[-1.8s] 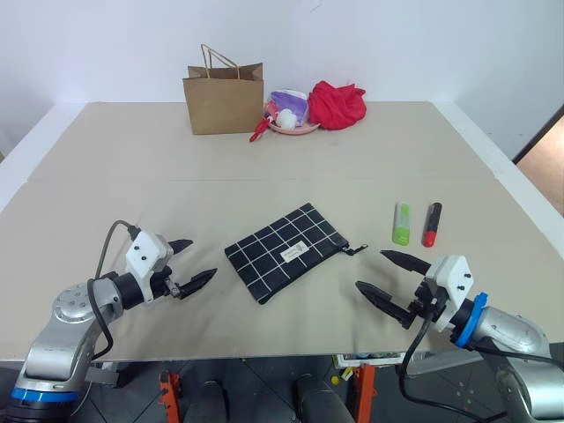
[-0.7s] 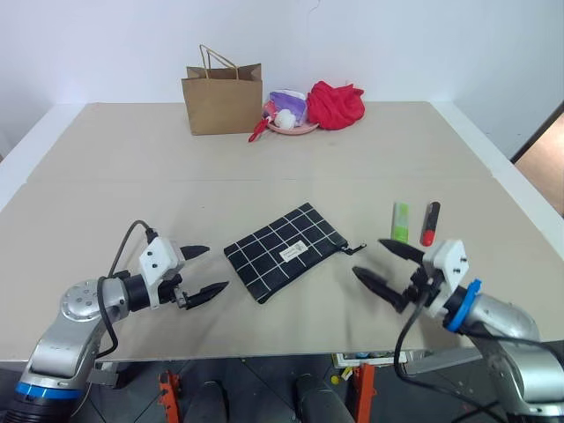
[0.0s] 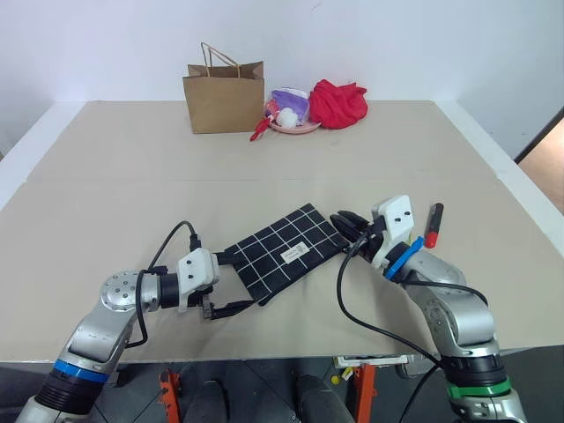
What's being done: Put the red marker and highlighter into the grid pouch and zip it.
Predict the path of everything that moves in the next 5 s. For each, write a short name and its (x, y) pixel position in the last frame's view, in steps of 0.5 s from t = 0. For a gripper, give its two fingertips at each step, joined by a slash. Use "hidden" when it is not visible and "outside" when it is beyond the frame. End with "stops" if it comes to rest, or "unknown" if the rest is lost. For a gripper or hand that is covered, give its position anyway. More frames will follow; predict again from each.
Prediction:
black grid pouch: (286, 252) (288, 252) (288, 252) (289, 250) (290, 245) (289, 237) (290, 236) (291, 238) (293, 238) (296, 235) (294, 232)
left gripper: (244, 258)/(256, 300) (248, 263)/(255, 307) (252, 257)/(262, 303) (264, 247)/(271, 288) (272, 244)/(274, 273) (277, 248)/(274, 258) (279, 250)/(274, 252) (280, 251)/(275, 254) (281, 251)/(277, 254) (284, 249)/(279, 251) (284, 246)/(279, 249)
right gripper: (338, 211)/(330, 217) (331, 230)/(326, 233) (330, 231)/(325, 234) (332, 232)/(326, 235) (345, 225)/(333, 231) (367, 212)/(343, 225) (371, 215)/(341, 234) (360, 227)/(340, 243) (341, 233)/(337, 237) (308, 236)/(305, 240) (283, 234)/(279, 239)

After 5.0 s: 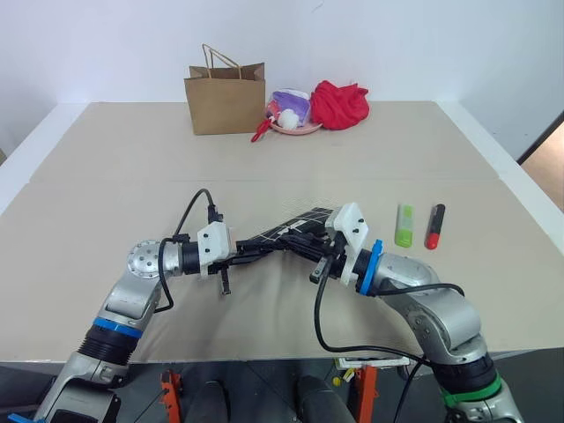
right gripper: (283, 234)/(279, 239) (337, 223)/(308, 246) (369, 214)/(336, 227) (383, 197)/(349, 204) (354, 212)/(323, 225) (336, 219)/(332, 223) (318, 227)/(314, 231) (300, 234)/(296, 238) (285, 240)/(281, 244) (287, 235)/(284, 240) (289, 229)/(285, 234)

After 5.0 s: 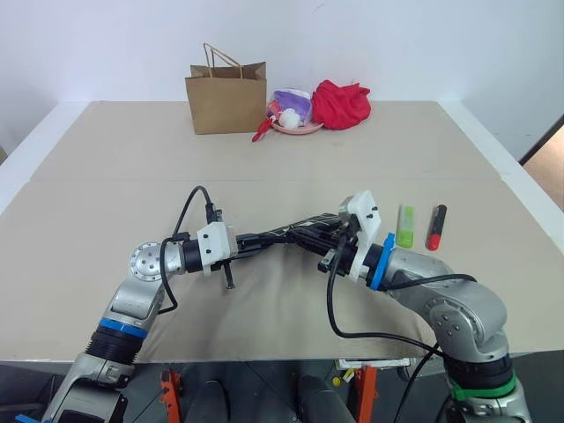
green highlighter: (405, 226) (405, 226) (405, 226) (405, 226) (405, 226) (405, 226) (405, 226) (391, 211) (375, 211) (364, 234) (362, 250)
right gripper: (289, 229)/(285, 234) (279, 228)/(275, 234) (269, 228)/(266, 233) (279, 222)/(264, 239) (323, 223)/(297, 240) (377, 227)/(347, 236) (416, 231)/(388, 232) (406, 220)/(385, 225) (397, 216)/(382, 231) (388, 233)/(379, 254) (384, 246)/(379, 268)

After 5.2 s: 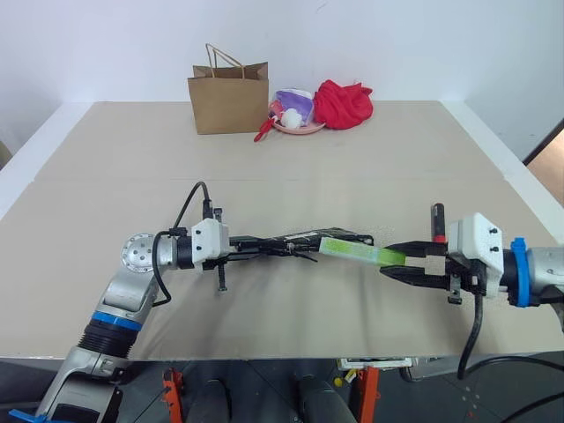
green highlighter: (362, 252) (359, 249) (356, 256) (358, 254) (361, 258) (349, 250) (332, 248) (312, 243) stops
red and black marker: (438, 227) (438, 227) (438, 227) (438, 227) (438, 227) hidden hidden hidden (438, 227) (438, 227) (422, 213)
right gripper: (384, 248)/(380, 270) (382, 246)/(376, 269) (378, 253)/(374, 274) (381, 251)/(375, 272) (384, 256)/(379, 277) (373, 249)/(366, 266) (361, 243)/(353, 265) (371, 234)/(360, 263) (436, 220)/(403, 225) (450, 240)/(418, 239) (437, 228)/(417, 231)

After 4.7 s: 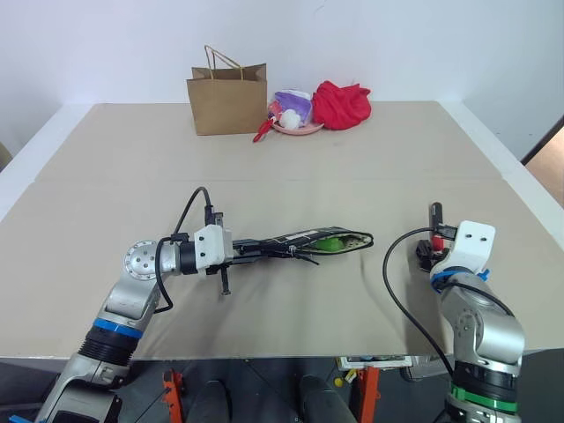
green highlighter: (311, 243) (311, 242) (312, 241) (312, 241) (315, 240) (321, 239) (324, 239) (319, 238) (309, 235) hidden hidden
red and black marker: (438, 227) (412, 203) (383, 212) (370, 248) (368, 253) (353, 249) (344, 247) (332, 245) (312, 241) stops
right gripper: (448, 242)/(424, 241) (431, 219)/(413, 224) (413, 222)/(402, 235) (404, 250)/(399, 267) (401, 255)/(397, 270) (387, 249)/(382, 264) (377, 246)/(373, 261) (364, 242)/(359, 258) (345, 238)/(338, 254) (337, 226)/(327, 258) (346, 272)/(356, 325)

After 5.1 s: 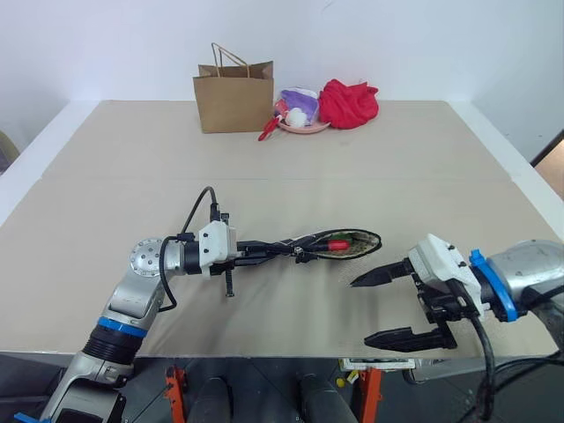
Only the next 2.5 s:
right gripper: (350, 285)/(364, 341) (321, 266)/(327, 306) (298, 260)/(298, 269) (317, 254)/(316, 261) (336, 248)/(335, 254) (380, 249)/(379, 255)

